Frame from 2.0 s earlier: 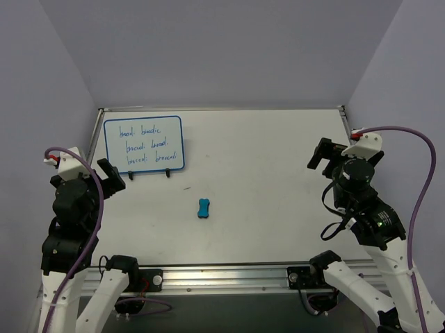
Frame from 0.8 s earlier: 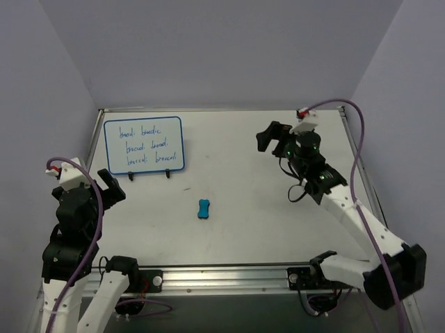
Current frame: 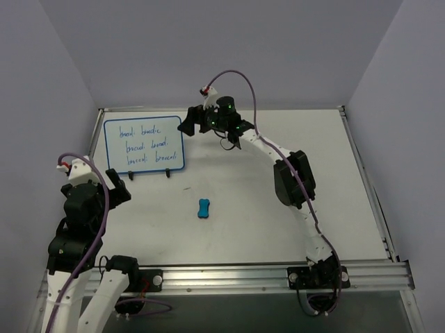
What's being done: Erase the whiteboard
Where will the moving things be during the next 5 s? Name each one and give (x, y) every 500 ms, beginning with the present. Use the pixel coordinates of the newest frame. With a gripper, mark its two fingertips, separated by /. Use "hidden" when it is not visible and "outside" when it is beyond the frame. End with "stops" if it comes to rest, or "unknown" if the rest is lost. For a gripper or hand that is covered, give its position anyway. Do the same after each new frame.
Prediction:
blue-framed whiteboard: (144, 145) (144, 145) (144, 145) (143, 145) (141, 145) (152, 136) (169, 115) (209, 121) (244, 150) (258, 171) (255, 182)
robot's left gripper: (95, 189)/(123, 180) (97, 189)/(125, 180) (98, 188)/(126, 180) (98, 188)/(126, 180) (98, 188)/(126, 180) (98, 188)/(126, 180) (97, 188)/(125, 180) (97, 188)/(125, 180) (100, 188)/(128, 180) (123, 182)/(149, 180) (175, 193)/(199, 196)
robot's right gripper: (179, 127)/(193, 121) (171, 133)/(181, 128) (169, 131)/(173, 128) (168, 132)/(171, 131) (166, 134)/(166, 134) (175, 121)/(175, 121) (196, 94)/(196, 94) (231, 99)/(231, 99) (270, 136)/(270, 136) (282, 161)/(282, 161) (277, 176)/(277, 176)

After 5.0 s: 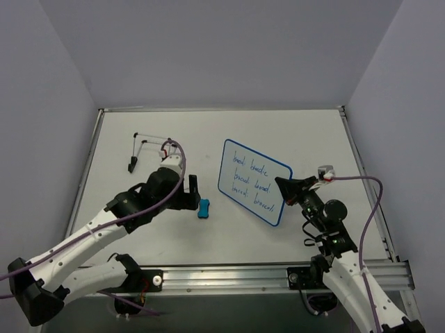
blue bone-shaped eraser: (204, 208) (204, 208) (204, 208) (204, 208) (202, 205) (205, 185) (226, 173) (235, 162) (241, 163) (252, 168) (247, 163)
robot's left gripper: (177, 194)/(200, 197) (191, 200)/(214, 204) (192, 206)/(211, 209) (196, 204)/(210, 207) (202, 204)/(204, 204) (205, 181)/(207, 181) (226, 170)/(229, 171) (235, 158)/(238, 159) (234, 154)/(236, 155) (252, 165)/(255, 166) (249, 162)/(252, 163)
robot's right gripper: (277, 177)/(277, 177) (279, 180)/(279, 180) (280, 183)/(280, 183) stops

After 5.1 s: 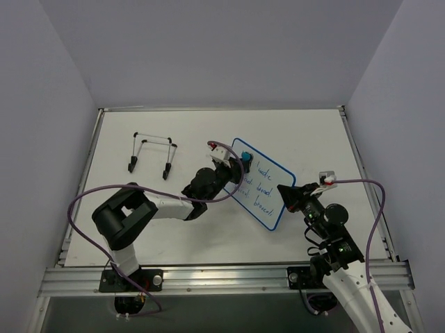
blue bone-shaped eraser: (246, 162) (251, 161) (255, 160) (238, 151) (246, 156) (272, 171) (273, 178) (250, 171) (253, 172) (279, 185) (276, 186)
robot's left gripper: (246, 159)/(248, 160) (252, 157)/(254, 158) (258, 159)/(260, 160) (237, 149)/(240, 150) (244, 153)/(246, 154) (275, 172)/(277, 174) (274, 175)/(276, 177) (249, 167)/(252, 169) (254, 170)/(256, 171) (279, 183)/(281, 185) (275, 183)/(277, 184)

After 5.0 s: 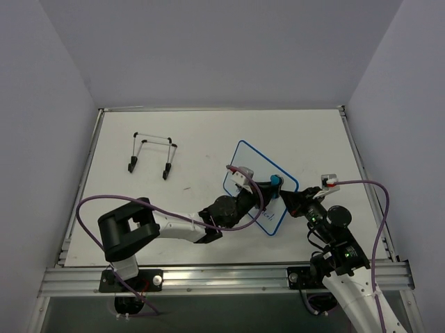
blue bone-shaped eraser: (276, 186) (269, 186) (268, 191) (273, 200) (272, 199) (256, 184) (243, 173) (239, 169) (249, 171) (248, 175) (232, 178)
robot's left gripper: (275, 183)/(277, 184) (268, 182)/(271, 183) (269, 190)/(271, 191) (273, 198)/(276, 200) (272, 197)/(274, 198) (255, 181)/(257, 182) (242, 169)/(244, 170) (240, 167)/(242, 168) (251, 168)/(253, 169) (249, 172)/(251, 173) (234, 174)/(236, 175)
robot's right gripper: (280, 190)/(280, 190) (280, 191)/(280, 191) (280, 191)/(280, 191) (280, 191)/(280, 191) (280, 191)/(280, 191) (282, 188)/(282, 188) (280, 189)/(281, 189) (277, 188)/(277, 187) (274, 186)/(275, 186) (271, 188)/(272, 188) (268, 189)/(269, 189)

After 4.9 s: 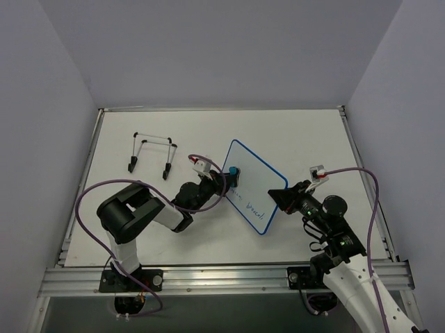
blue-framed whiteboard: (253, 187) (253, 185) (254, 182) (255, 178) (254, 176) (252, 178) (251, 180) (251, 181) (251, 183) stops
blue bone-shaped eraser: (234, 177) (229, 183) (228, 189) (238, 193) (247, 194) (250, 192) (257, 198) (263, 206) (254, 202) (243, 193) (255, 200)
robot's left gripper: (234, 174)/(236, 175) (228, 183)/(230, 183) (229, 188)/(231, 188) (241, 191)/(243, 192) (249, 193)/(251, 194) (251, 189)/(253, 190) (255, 192)/(257, 194) (264, 204)/(265, 206) (253, 199)/(255, 200) (242, 189)/(245, 190) (255, 196)/(258, 198)
robot's right gripper: (269, 190)/(270, 190) (268, 188)/(269, 187) (268, 185)/(269, 185) (268, 182)/(270, 182) (268, 180)/(270, 180) (267, 183)/(269, 183) (269, 184)/(270, 184) stops

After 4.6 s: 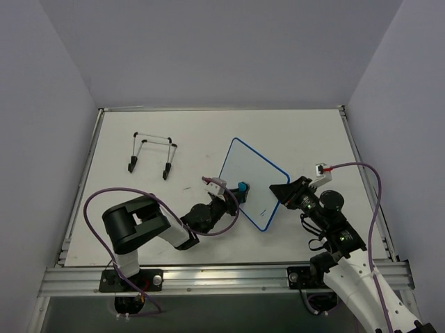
blue bone-shaped eraser: (243, 192) (258, 201) (271, 210) (266, 212) (253, 206) (231, 188) (229, 182) (237, 180) (251, 185) (264, 190) (253, 191)
robot's left gripper: (243, 190)/(245, 191) (260, 199)/(262, 200) (272, 207)/(274, 209) (266, 209)/(268, 211) (251, 203)/(253, 205) (230, 186)/(232, 187) (229, 178)/(231, 179) (237, 178)/(239, 179) (252, 178)/(253, 180) (267, 188)/(268, 190) (252, 194)/(254, 195)
robot's right gripper: (270, 186)/(271, 186) (271, 185)/(272, 185) (271, 185)/(272, 186) (269, 187)/(270, 188) (270, 187)/(271, 187) (269, 187)/(270, 187) (269, 187)/(270, 187) (270, 188)/(271, 188) (270, 186)/(272, 186) (269, 191)/(269, 191) (262, 196)/(262, 196)

